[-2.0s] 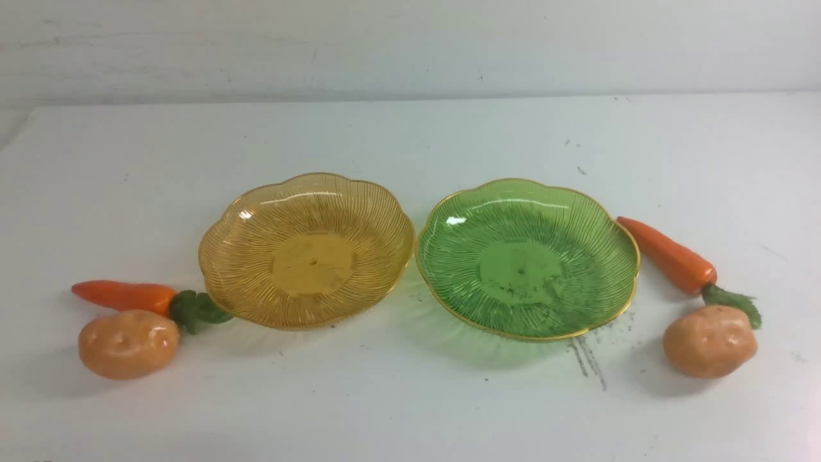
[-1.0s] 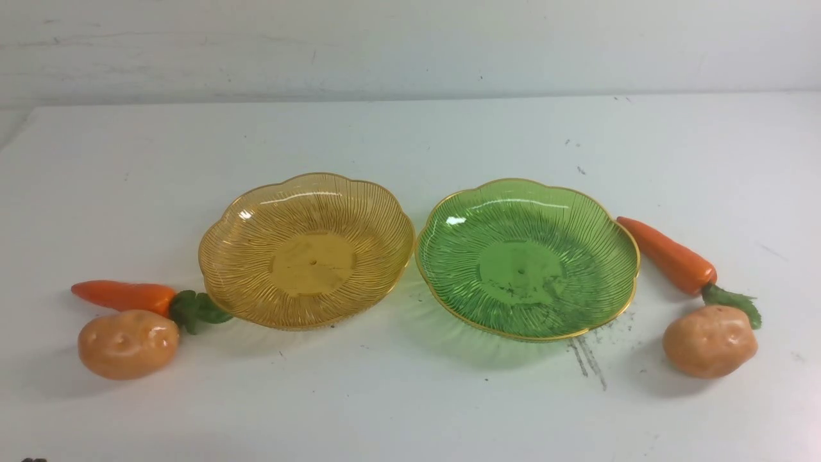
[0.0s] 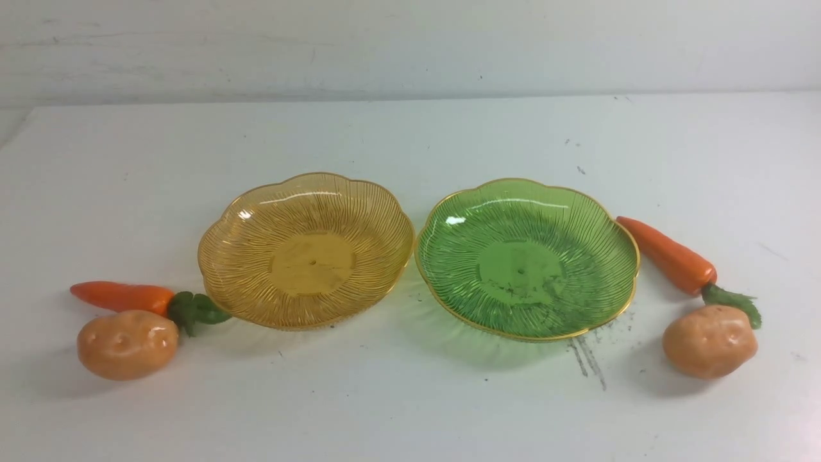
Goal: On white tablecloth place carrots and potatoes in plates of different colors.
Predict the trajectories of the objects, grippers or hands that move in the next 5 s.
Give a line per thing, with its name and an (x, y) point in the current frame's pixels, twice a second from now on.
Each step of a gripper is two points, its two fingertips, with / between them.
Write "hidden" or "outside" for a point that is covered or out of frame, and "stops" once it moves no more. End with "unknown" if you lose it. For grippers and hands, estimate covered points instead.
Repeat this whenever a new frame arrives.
robot's left gripper: outside (62, 338)/(62, 338) (87, 312)/(87, 312) (82, 308)/(117, 305) (79, 306)/(152, 305) (127, 271)/(132, 272) (167, 283)/(171, 286) (98, 302)/(135, 341) (92, 311)/(118, 360) (117, 327)/(134, 376) (119, 345)/(137, 389)

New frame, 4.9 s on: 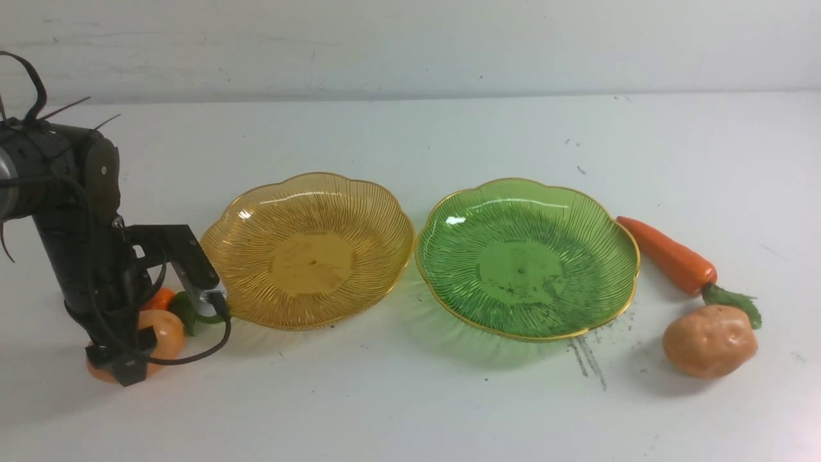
toy potato: (136, 346) (154, 349) (207, 302) (261, 255) (305, 221) (320, 212) (311, 216) (311, 222) (310, 222) (305, 222) (303, 221)
toy carrot with green leaves: (148, 304) (148, 304) (148, 304) (148, 304) (148, 304) (148, 304) (145, 310) (125, 338) (101, 291) (369, 208) (462, 217)
robot's left gripper: (120, 334)/(136, 380) (127, 345)/(163, 379) (237, 234)/(287, 233) (253, 237)/(302, 235) (227, 236)/(282, 235) (92, 235)/(92, 235) (82, 280)/(119, 265) (85, 327)/(145, 300) (73, 306)/(101, 297) (374, 128)/(397, 119) (512, 236)/(547, 229)
robot's right gripper: outside outside outside outside (820, 345)/(820, 345) outside outside outside outside outside outside

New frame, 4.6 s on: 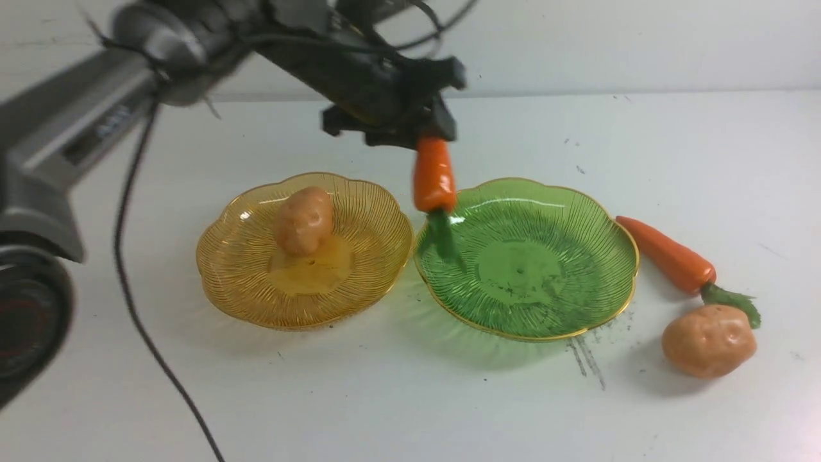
toy carrot with green leaves: (437, 191) (469, 223) (500, 255) (518, 275) stops
toy carrot with green leaves: (689, 269) (689, 269) (689, 269) (690, 269) (691, 269) (693, 269) (620, 203) (570, 230) (557, 266) stops
robot's left gripper: (431, 139)/(455, 131) (507, 242)/(552, 234) (464, 72)/(466, 72) (284, 139)/(284, 139) (190, 285)/(190, 285) (174, 278)/(174, 278) (173, 278)/(173, 278) (177, 281)/(177, 281) stops
robot's right gripper: outside outside outside (808, 207)/(811, 206) (684, 244)/(726, 239) (670, 293)/(710, 283) (654, 154)/(686, 157) (552, 247)/(588, 250) (610, 195)/(675, 197) (813, 311)/(816, 312) (752, 302)/(806, 329)

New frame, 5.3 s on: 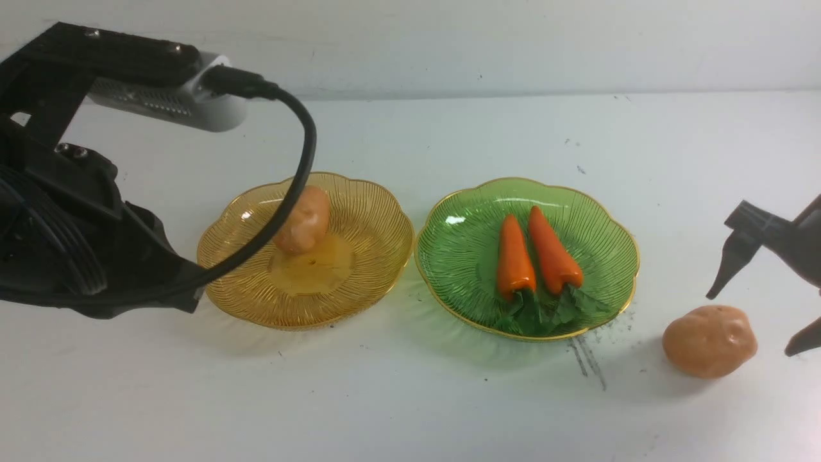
toy potato: (709, 341) (713, 347) (724, 318) (621, 240) (398, 217) (363, 248) (339, 243) (344, 248) stops
robot's left gripper: (181, 286)/(181, 286) (181, 287)/(181, 287) (181, 286)/(181, 286) (82, 240)/(82, 240) (54, 226)/(57, 226) (61, 229)/(63, 230) (60, 230)/(62, 231) outside outside outside outside
robot's right gripper: (714, 301)/(788, 354) (702, 317)/(769, 371) (691, 337)/(749, 379) (626, 149)/(683, 177) (363, 198)/(412, 207) (328, 232)/(376, 241) (339, 197)/(390, 202) outside outside outside outside

